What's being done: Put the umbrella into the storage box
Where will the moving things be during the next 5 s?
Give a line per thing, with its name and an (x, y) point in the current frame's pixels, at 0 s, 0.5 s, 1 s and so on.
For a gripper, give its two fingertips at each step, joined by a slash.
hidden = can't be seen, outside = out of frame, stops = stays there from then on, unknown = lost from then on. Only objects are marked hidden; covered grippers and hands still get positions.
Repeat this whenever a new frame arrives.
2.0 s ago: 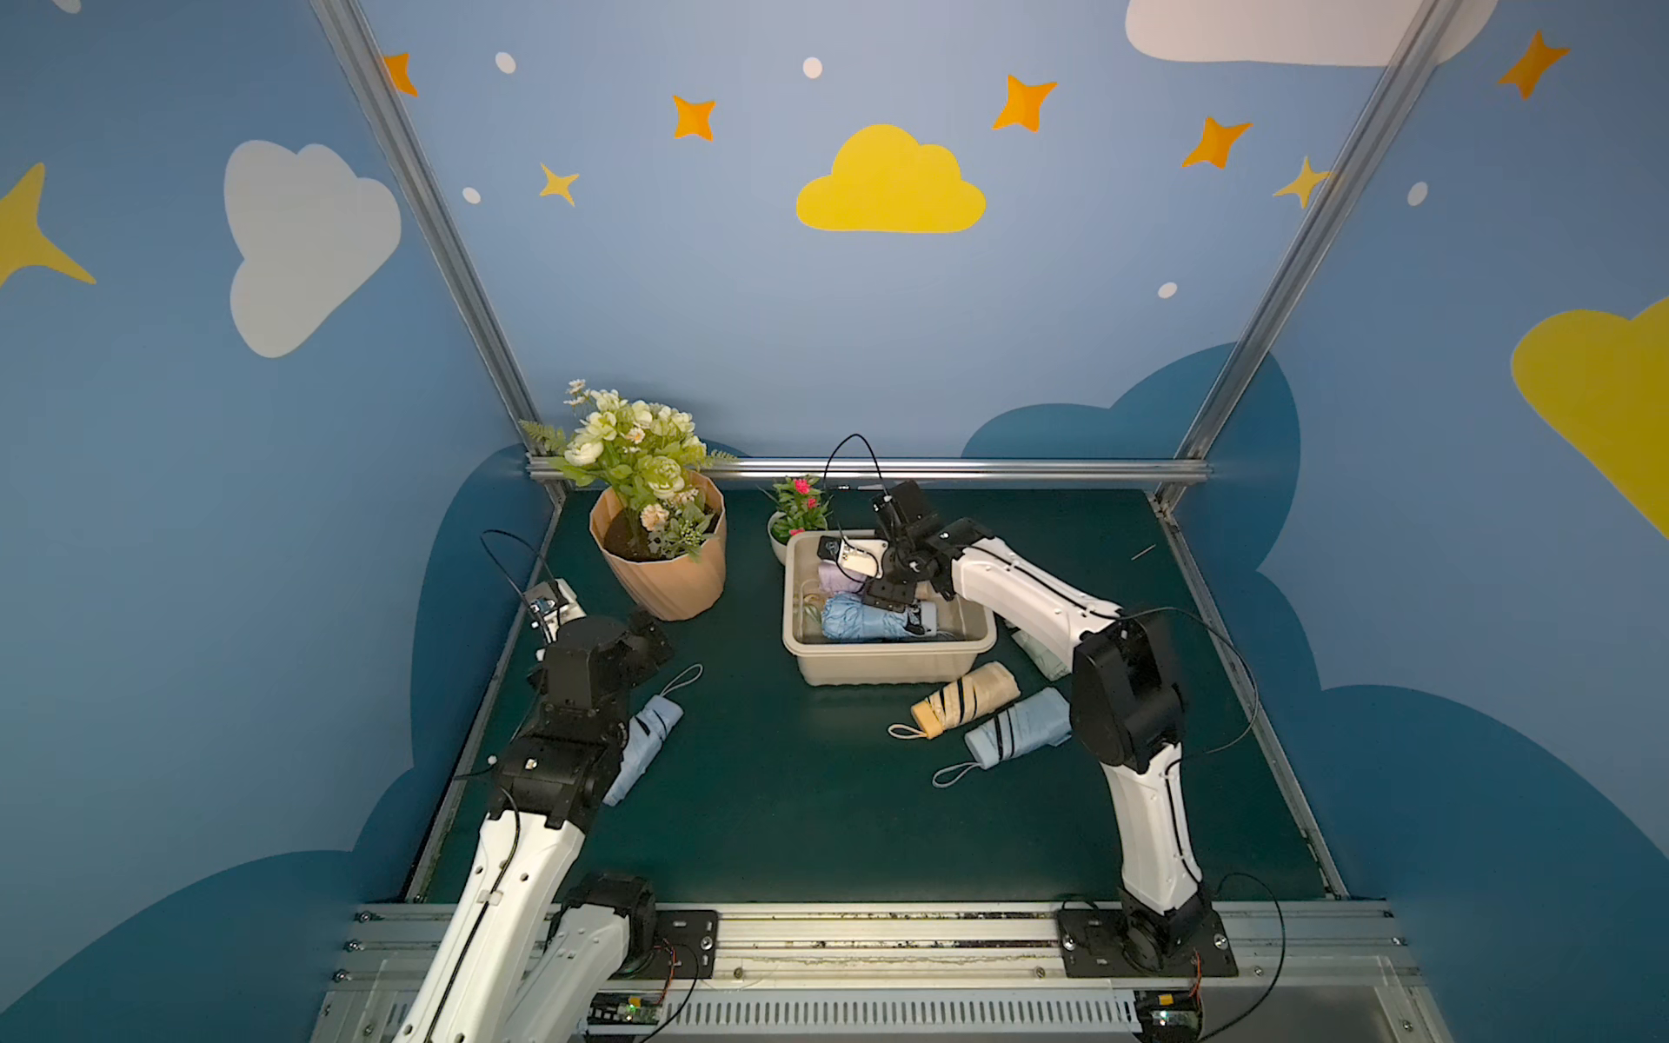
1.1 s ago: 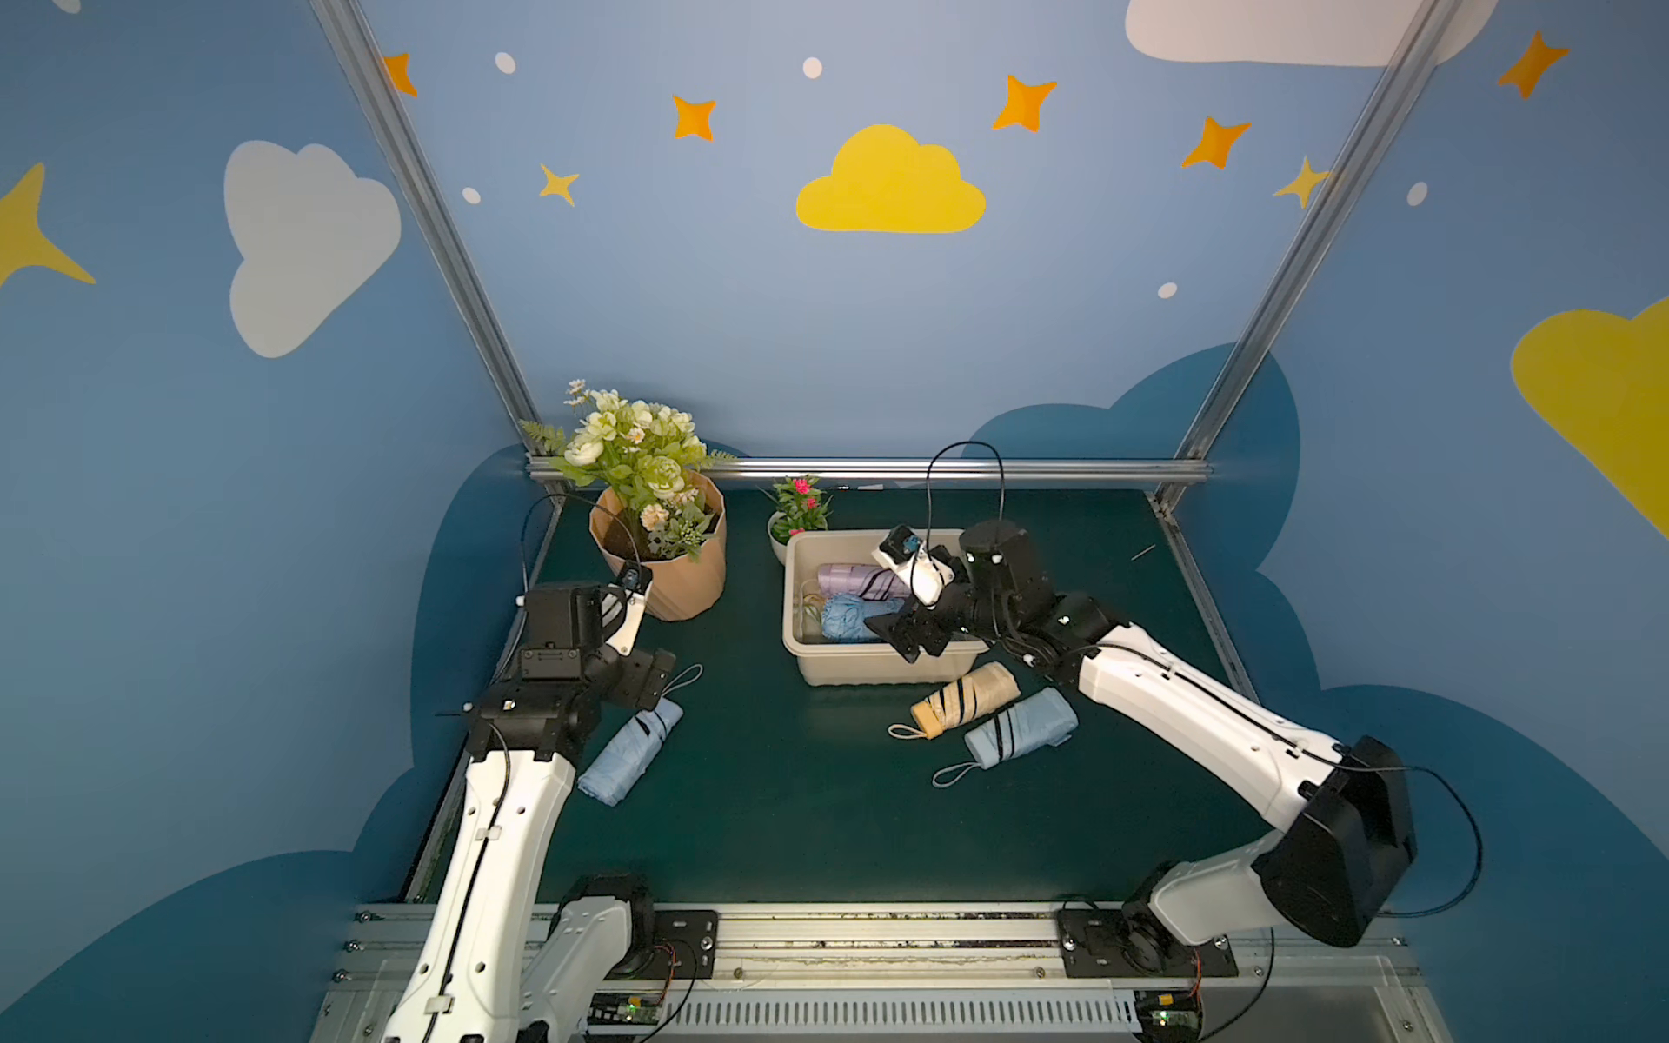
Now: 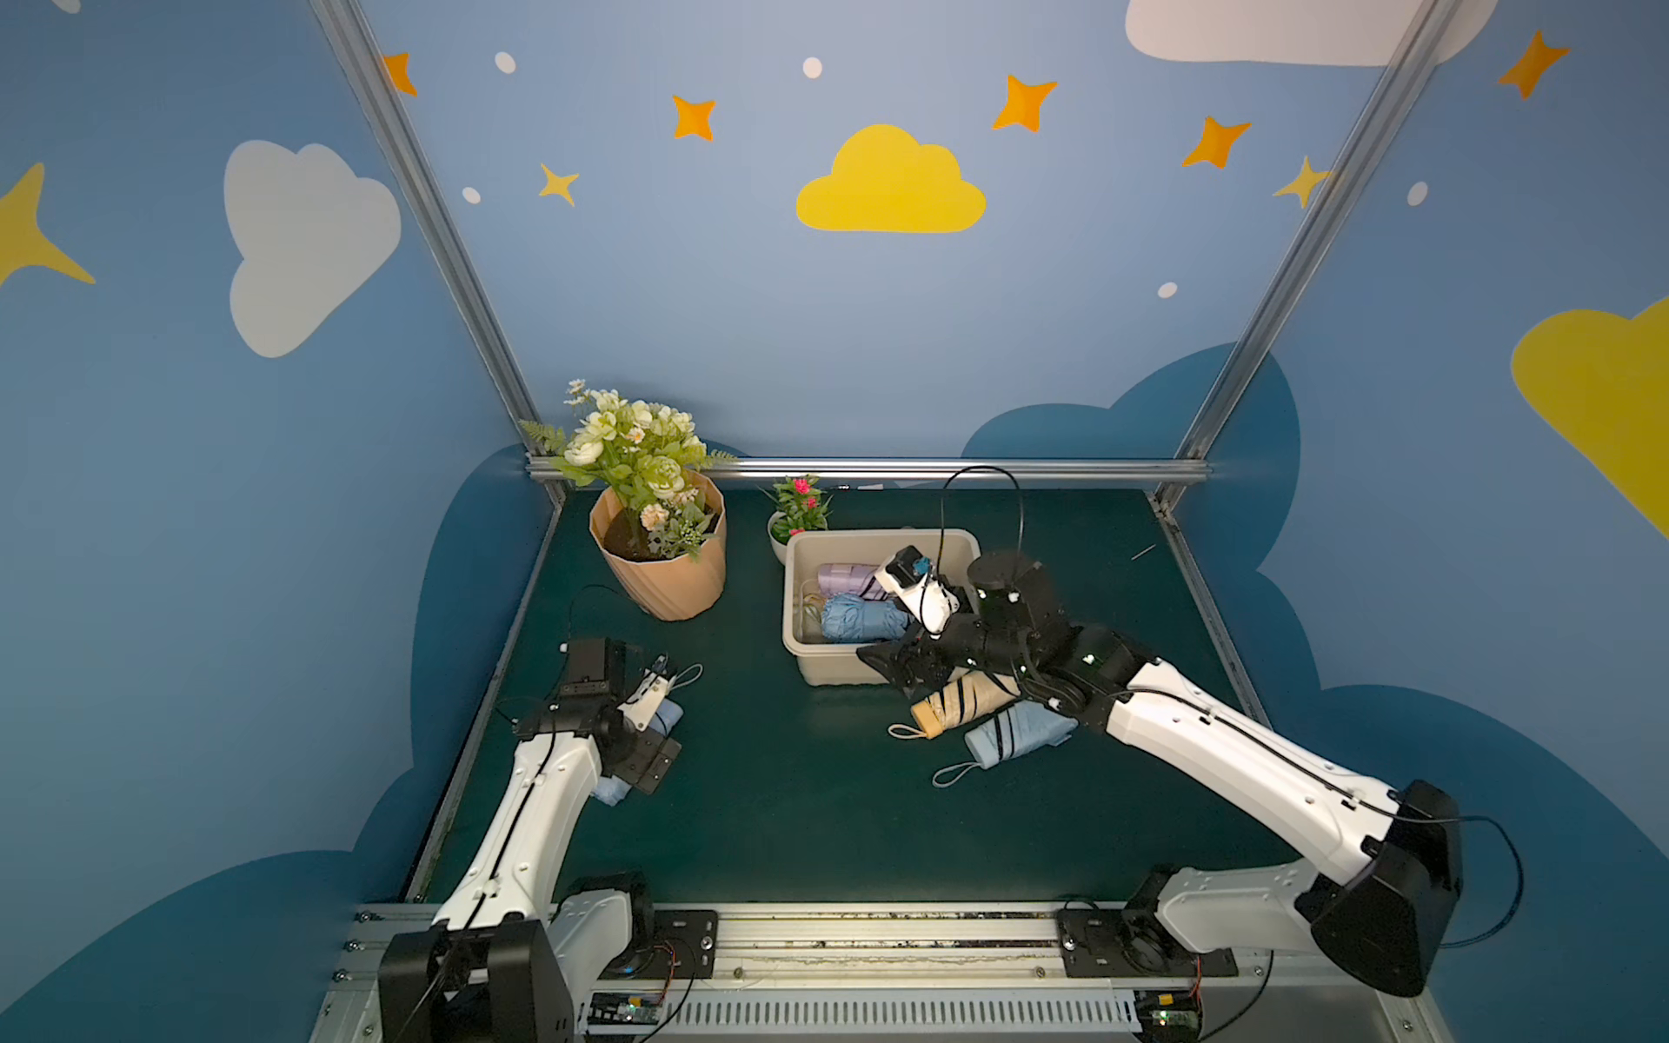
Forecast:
light blue folded umbrella: (634, 748) (631, 751) (631, 751) (639, 744) (647, 721) (664, 634) (772, 571) (857, 592) (866, 612) stops
robot's left gripper: (601, 729)/(659, 762) (603, 729)/(662, 752) (609, 744)/(664, 762) (634, 746)/(668, 759) (637, 720)/(664, 732) (637, 618)/(665, 636) (768, 546)/(782, 575) (852, 569)/(855, 596) (860, 576)/(861, 615) (864, 533)/(876, 596) (723, 482)/(800, 511)
robot's right gripper: (861, 652)/(897, 604) (854, 645)/(889, 596) (842, 635)/(876, 586) (843, 641)/(877, 594) (852, 643)/(887, 595) (863, 647)/(901, 601) (898, 636)/(944, 596) (947, 632)/(1002, 597) (957, 640)/(1014, 608) (973, 646)/(1031, 619) (1011, 668)/(1072, 676)

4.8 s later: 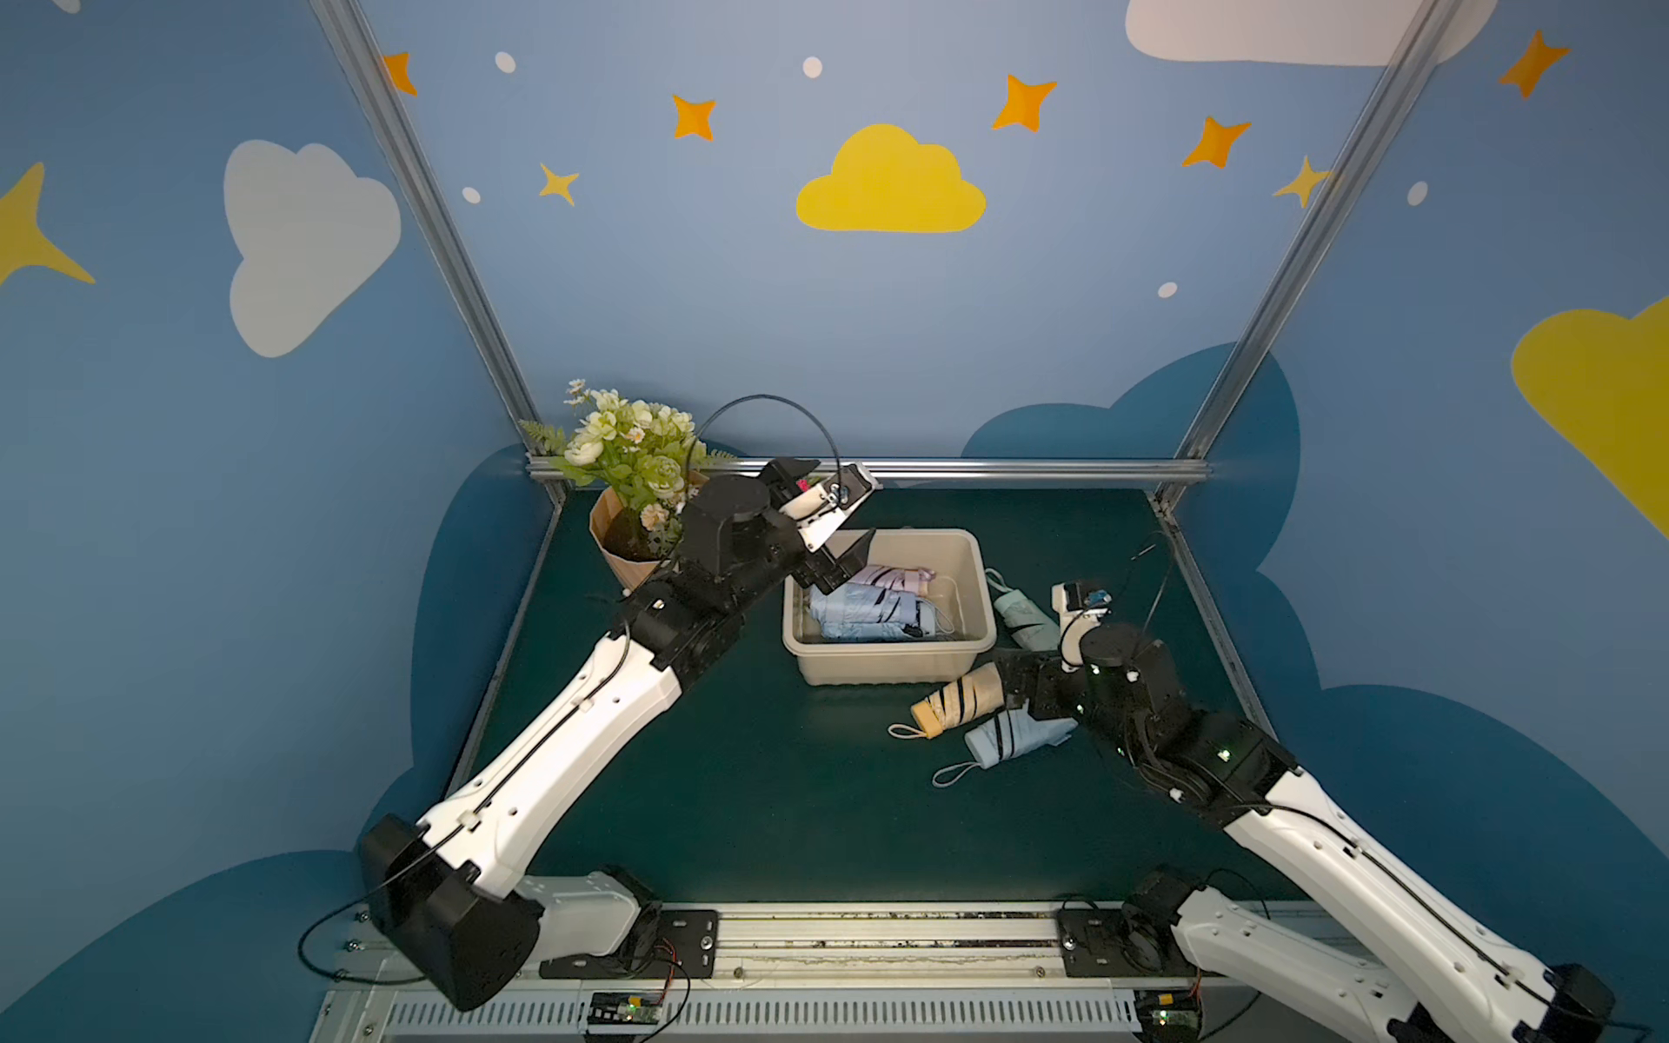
light blue folded umbrella: (1020, 727) (1020, 727) (1020, 727) (1020, 727) (1022, 729) (1015, 757) (1012, 770) (1009, 772) (1012, 777) (1014, 782) (1014, 769)
robot's left gripper: (810, 465)/(863, 527) (649, 576)/(724, 571) (605, 637)/(676, 614) (604, 652)/(676, 630) (585, 673)/(659, 649) (576, 689)/(650, 662) (591, 687)/(664, 662) stops
robot's right gripper: (1000, 652)/(1061, 648) (985, 667)/(1043, 656) (1011, 727)/(1027, 662) (1048, 774)/(1030, 707) (1044, 742)/(1032, 685) (1036, 768)/(1023, 718) (1031, 816)/(1012, 747) (1010, 789)/(994, 723) (1013, 807)/(996, 751) (1009, 806)/(998, 765) (1009, 796)/(1001, 763)

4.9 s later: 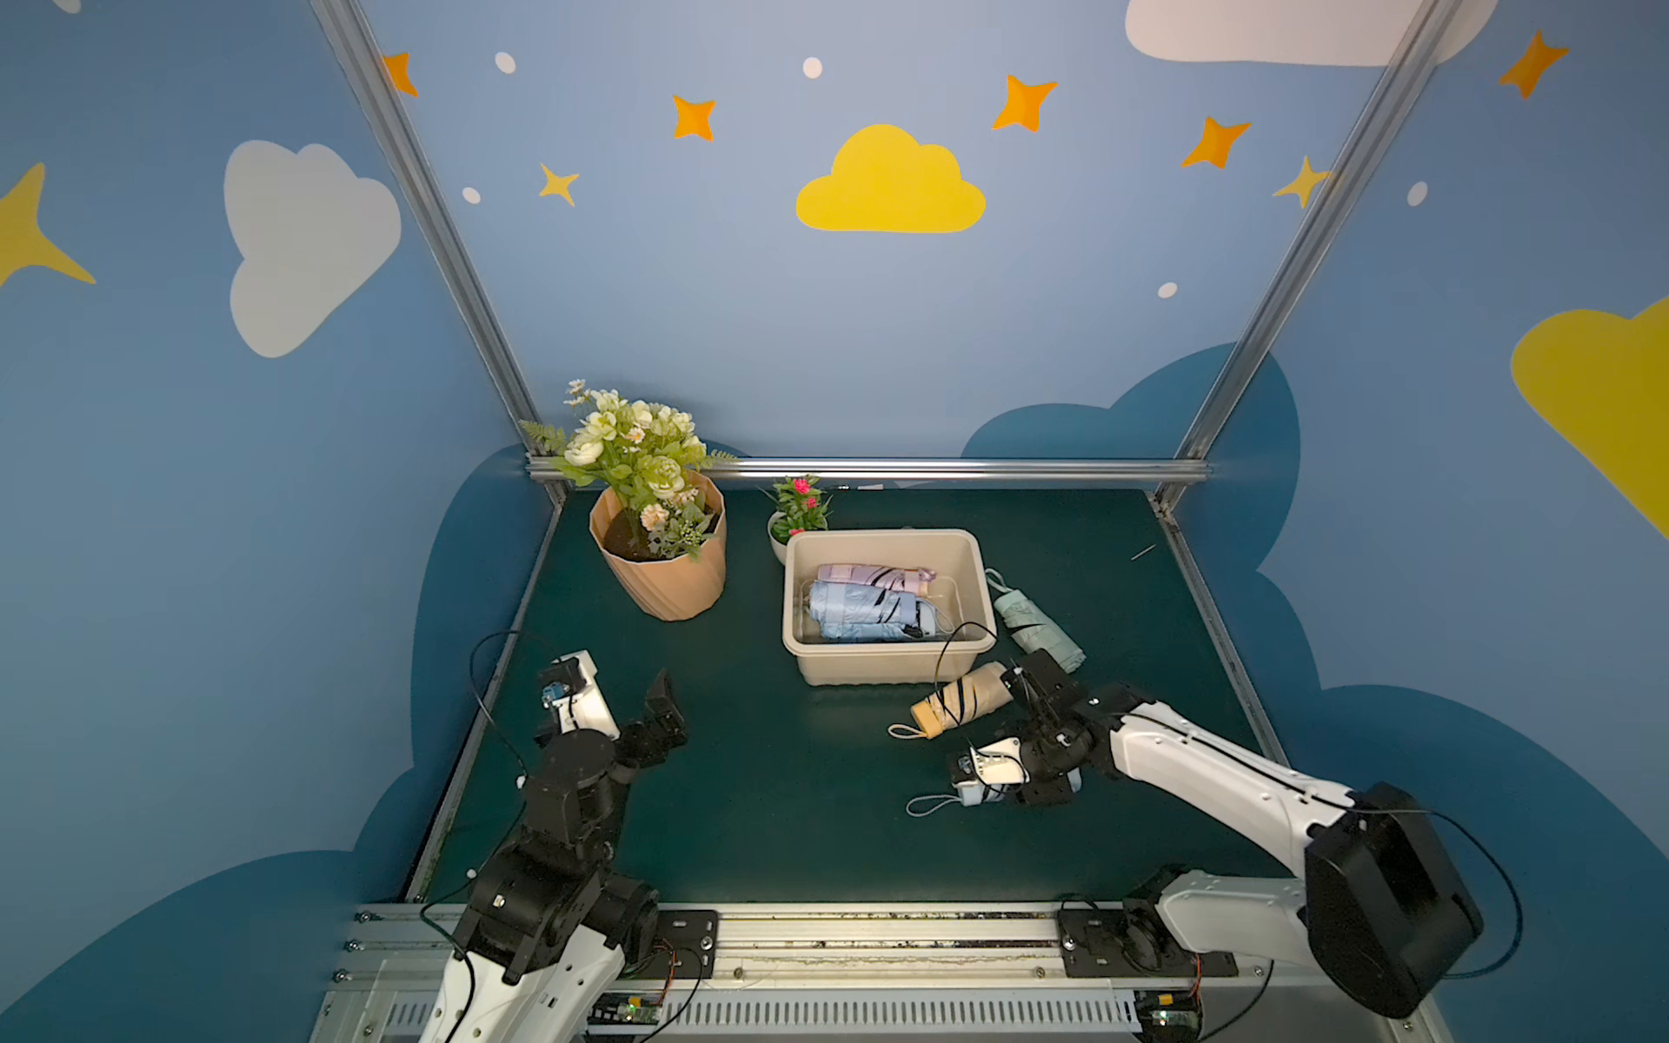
light blue folded umbrella: (1017, 780) (996, 695) (940, 617) (893, 609) (876, 613) stops
mint green folded umbrella: (1038, 631) (1038, 631) (1038, 631) (1038, 631) (1038, 631) (1038, 631) (1038, 631) (1038, 631) (1038, 631) (1038, 633) (1055, 598)
robot's left gripper: (588, 697)/(662, 675) (613, 678)/(685, 661) (625, 663)/(696, 647) (616, 670)/(687, 652) (623, 663)/(695, 647) (636, 645)/(707, 632) (643, 644)/(713, 630) stops
robot's right gripper: (1009, 797)/(1001, 764) (986, 742)/(990, 706) (920, 610)/(930, 578) (880, 618)/(877, 588) (878, 636)/(871, 574) (946, 545)/(989, 493) (1071, 563)/(1135, 559) (1021, 635)/(1072, 622) (1020, 649)/(1068, 631) (1021, 651)/(1055, 636) (1039, 637)/(1066, 628)

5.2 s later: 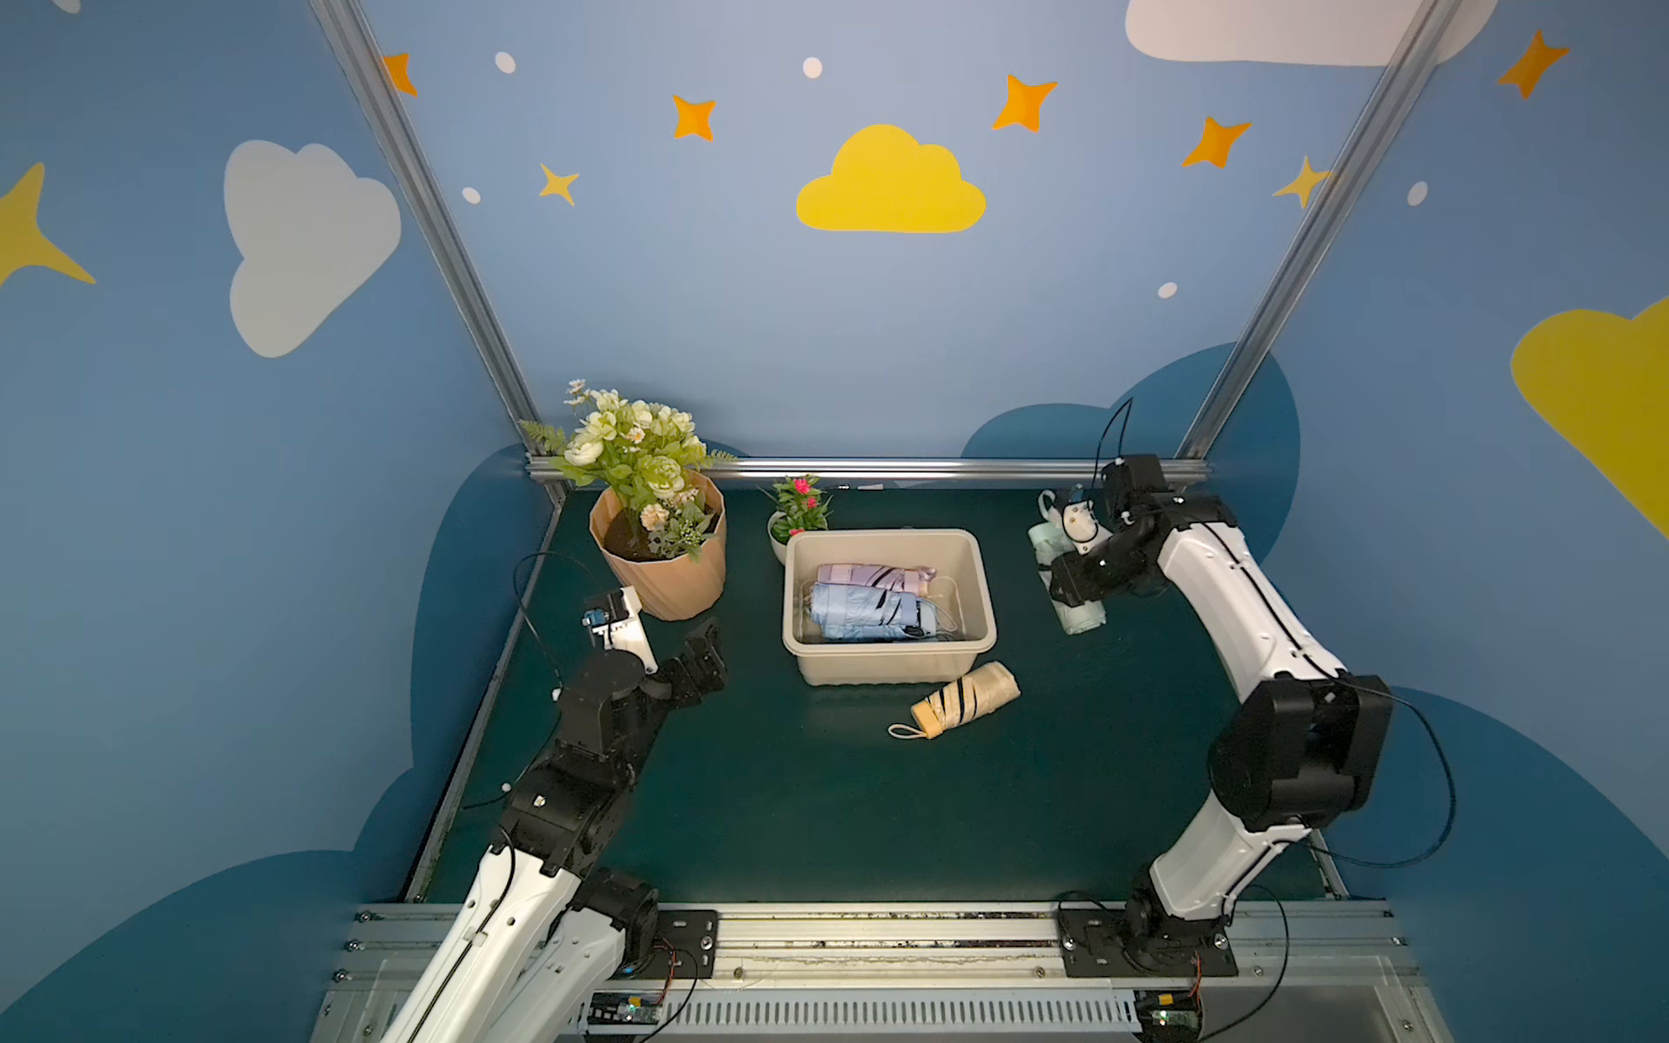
mint green folded umbrella: (1067, 574) (996, 503) (937, 544) (905, 572) stops
robot's left gripper: (643, 641)/(710, 623) (631, 662)/(697, 641) (623, 673)/(690, 650) (621, 681)/(687, 658) (647, 650)/(715, 641) (781, 620)/(837, 662) (953, 692)/(987, 765) (1001, 706)/(1012, 761) (996, 677)/(1003, 722) (981, 674)/(986, 706) (980, 693)/(981, 695)
robot's right gripper: (1052, 594)/(1080, 586) (988, 528)/(1009, 506) (924, 579)/(930, 551) (909, 593)/(915, 543) (925, 561)/(953, 497) (1050, 580)/(1119, 577) (1120, 627)/(1170, 670) (1147, 618)/(1195, 665) (1145, 609)/(1192, 656) stops

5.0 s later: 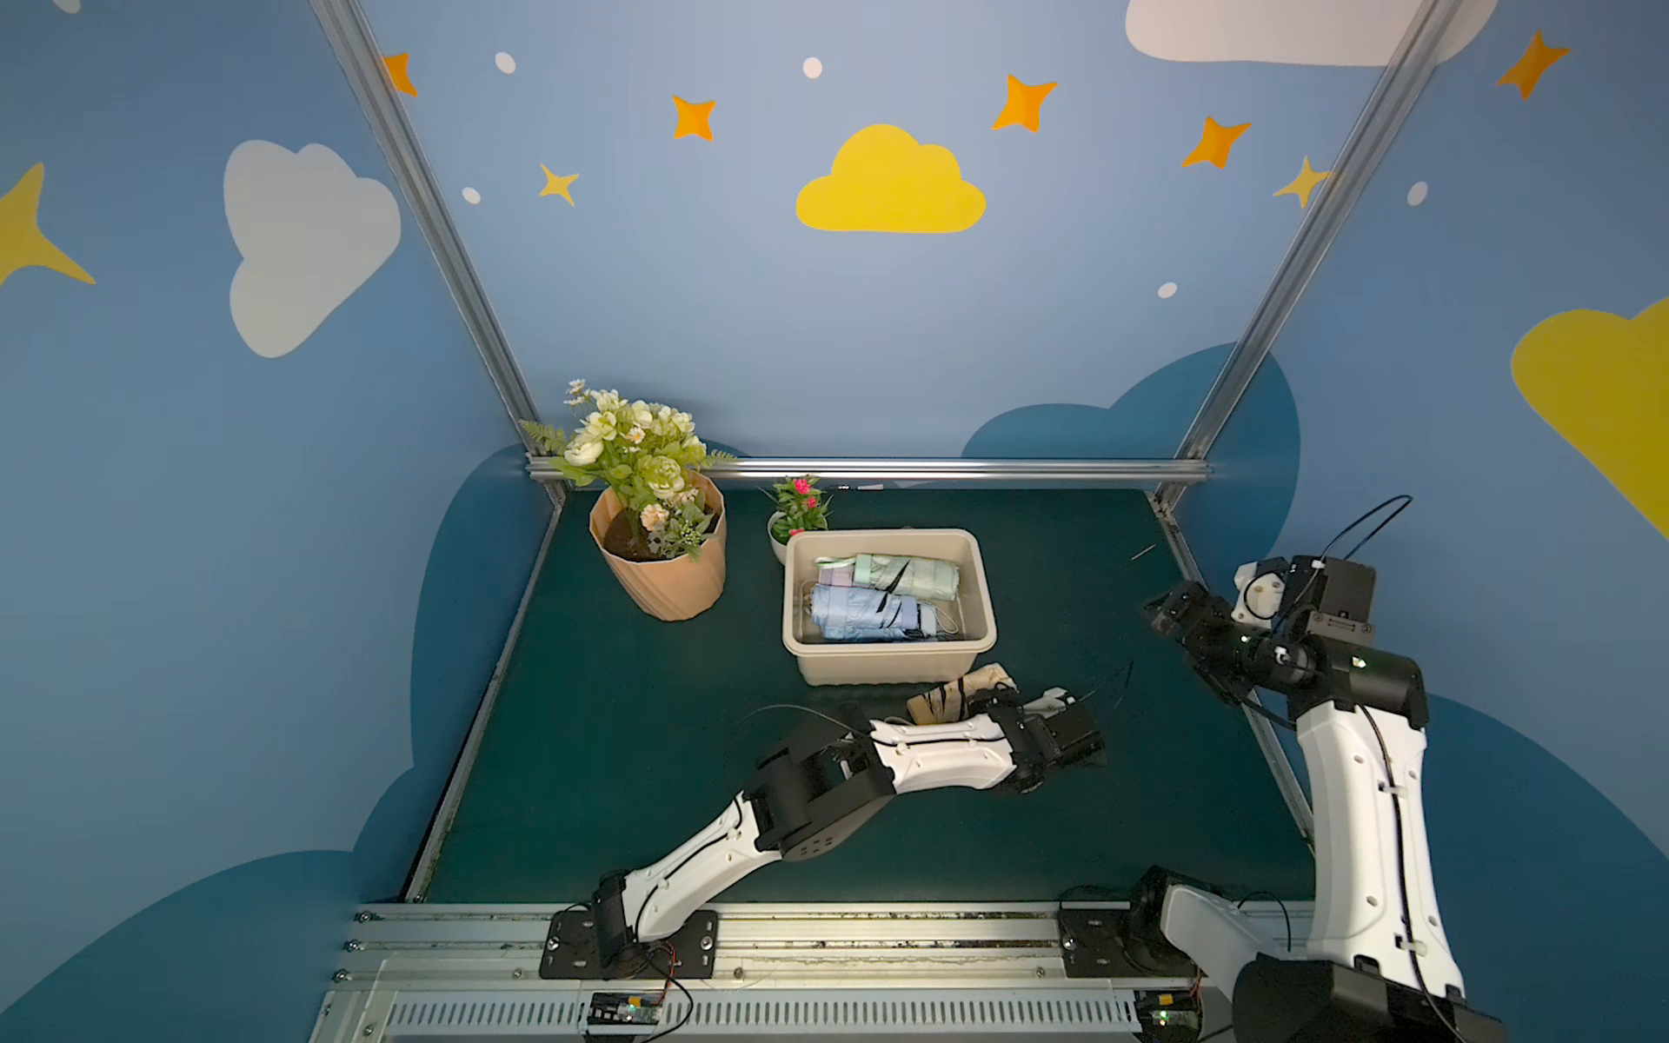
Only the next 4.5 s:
beige folded umbrella: (962, 696) (947, 725) (934, 733) (895, 647) (881, 623) stops
robot's left gripper: (980, 693)/(981, 695) (973, 720)/(974, 728) (968, 727)/(969, 739) (891, 599)/(893, 611) (898, 607)/(897, 616) (901, 529)/(919, 602) (649, 564)/(722, 560) (579, 672)/(643, 647) (627, 650)/(688, 641) (648, 638)/(707, 638)
robot's right gripper: (1139, 607)/(1185, 653) (1137, 606)/(1182, 651) (1132, 601)/(1177, 645) (1127, 600)/(1172, 642) (1124, 607)/(1168, 649) (1123, 606)/(1168, 648) (1106, 627)/(1161, 651) (1059, 636)/(1116, 640) stops

